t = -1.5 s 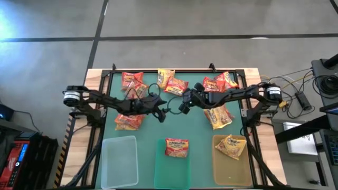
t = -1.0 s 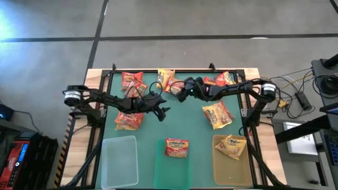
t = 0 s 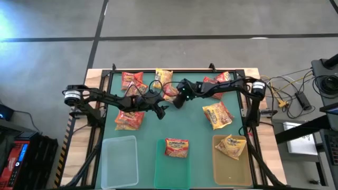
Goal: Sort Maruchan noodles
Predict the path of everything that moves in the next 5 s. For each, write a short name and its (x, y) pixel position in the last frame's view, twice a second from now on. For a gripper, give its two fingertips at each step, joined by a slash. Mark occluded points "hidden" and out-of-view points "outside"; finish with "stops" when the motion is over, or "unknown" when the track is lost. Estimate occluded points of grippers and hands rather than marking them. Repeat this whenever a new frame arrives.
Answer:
red Maruchan noodle packet: (174, 93) (174, 97) (175, 102) (175, 103) (175, 103) (175, 103) (177, 102) stops
robot's left gripper: (165, 100)/(169, 105) (164, 100)/(168, 105) (162, 105)/(166, 109) (158, 100)/(163, 101) (160, 98)/(164, 99) (160, 100)/(164, 100) (166, 100)/(171, 101) (169, 101)/(173, 102) (169, 102)/(173, 105) (173, 102)/(176, 105) (175, 103)/(177, 104)
robot's right gripper: (176, 100)/(179, 97) (179, 101)/(181, 99) (184, 104)/(186, 101) (186, 106)/(188, 103) (186, 104)/(188, 102) (181, 105)/(182, 103) (183, 106)/(184, 105) stops

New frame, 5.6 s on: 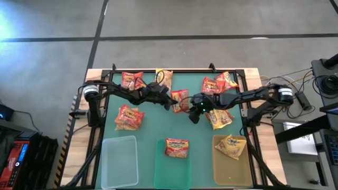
red Maruchan noodle packet: (180, 101) (178, 117) (170, 142) (168, 145) (169, 156) (170, 170) stops
robot's left gripper: (177, 102)/(178, 102) (177, 112)/(177, 112) (166, 140)/(166, 141) (164, 144)/(164, 145) (167, 140)/(167, 144) (172, 128)/(172, 133) (170, 122)/(171, 127) (174, 110)/(175, 115) (188, 112)/(189, 115) (203, 111)/(204, 114) (204, 109)/(205, 111)
robot's right gripper: (188, 112)/(189, 110) (196, 118)/(196, 116) (197, 122)/(198, 120) (197, 122)/(198, 121) (198, 123)/(199, 121) (205, 114)/(206, 112) (217, 115)/(221, 112) (219, 114)/(224, 111) (219, 116)/(224, 113) (221, 117)/(226, 114) (217, 117)/(222, 113)

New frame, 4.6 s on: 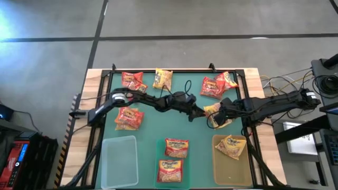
yellow Maruchan noodle packet: (218, 115) (215, 115) (213, 114) (210, 113) (207, 112) stops
red Maruchan noodle packet: hidden hidden (218, 111) (215, 110) (212, 109) stops
robot's left gripper: (205, 112)/(206, 114) (203, 108)/(204, 110) (201, 105)/(203, 106) (201, 108)/(203, 109) (201, 109)/(202, 110) (199, 109)/(200, 111) (198, 109)/(201, 111) (200, 110)/(203, 111) (201, 110)/(204, 111) (201, 110)/(202, 110) (201, 108)/(201, 108)
robot's right gripper: (220, 117)/(225, 114) (217, 117)/(222, 113) (215, 117)/(219, 113) (211, 114)/(215, 110) (207, 110)/(211, 106) (208, 113)/(211, 109) (208, 114)/(212, 109) (208, 113)/(212, 109) (205, 111)/(209, 107) (207, 111)/(210, 106) (216, 112)/(220, 108)

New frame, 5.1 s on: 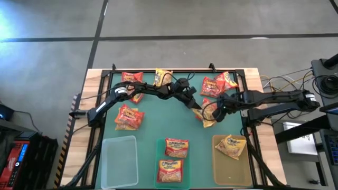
yellow Maruchan noodle packet: (205, 114) (203, 115) (202, 115) (200, 115) (198, 117) (197, 119) stops
robot's left gripper: (201, 108)/(201, 108) (199, 107)/(199, 107) (199, 105)/(199, 105) (199, 105)/(199, 105) (199, 105)/(199, 105) (193, 109)/(193, 109) (185, 111)/(185, 111) (182, 108)/(182, 108) (178, 111)/(178, 115) (183, 115)/(185, 119) (186, 113)/(188, 116)
robot's right gripper: (217, 112)/(222, 109) (222, 114)/(227, 111) (215, 114)/(220, 112) (213, 108)/(217, 107) (204, 111)/(207, 110) (203, 110)/(205, 109) (202, 113)/(203, 112) stops

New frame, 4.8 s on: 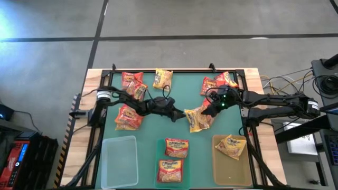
yellow Maruchan noodle packet: (197, 119) (197, 120) (198, 120) (198, 120) (197, 120) (195, 119) (194, 119) (194, 120) (197, 124) (199, 128) (202, 132)
robot's left gripper: (184, 113)/(186, 116) (186, 115)/(188, 116) (185, 118)/(187, 121) (191, 120)/(192, 125) (189, 112)/(191, 117) (188, 114)/(189, 119) (188, 114)/(190, 119) (188, 114)/(190, 119) (189, 116)/(190, 121) (182, 112)/(184, 116) (174, 105)/(177, 108)
robot's right gripper: (201, 113)/(203, 112) (200, 108)/(202, 107) (203, 114)/(205, 112) (207, 115)/(210, 113) (205, 114)/(208, 112) (204, 113)/(207, 112) (199, 112)/(203, 112) (194, 116)/(199, 115) (194, 119)/(197, 118) (195, 121)/(197, 120) (201, 129)/(201, 128)

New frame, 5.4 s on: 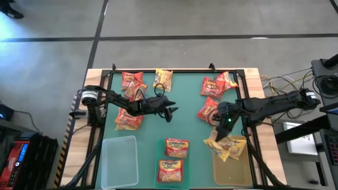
yellow Maruchan noodle packet: (219, 145) (225, 154) (230, 161) (231, 166) stops
red Maruchan noodle packet: (211, 111) (211, 111) (211, 111) (211, 111) (211, 111) (211, 111) (211, 111) (205, 109) (196, 106) stops
robot's right gripper: (217, 141)/(218, 140) (227, 148)/(229, 146) (231, 152)/(234, 149) (217, 142)/(219, 140) (207, 121)/(210, 119) (207, 112)/(211, 111) (216, 113)/(221, 111) (209, 110)/(213, 108) (194, 109)/(198, 108) (197, 107)/(201, 105) (200, 109)/(203, 106)

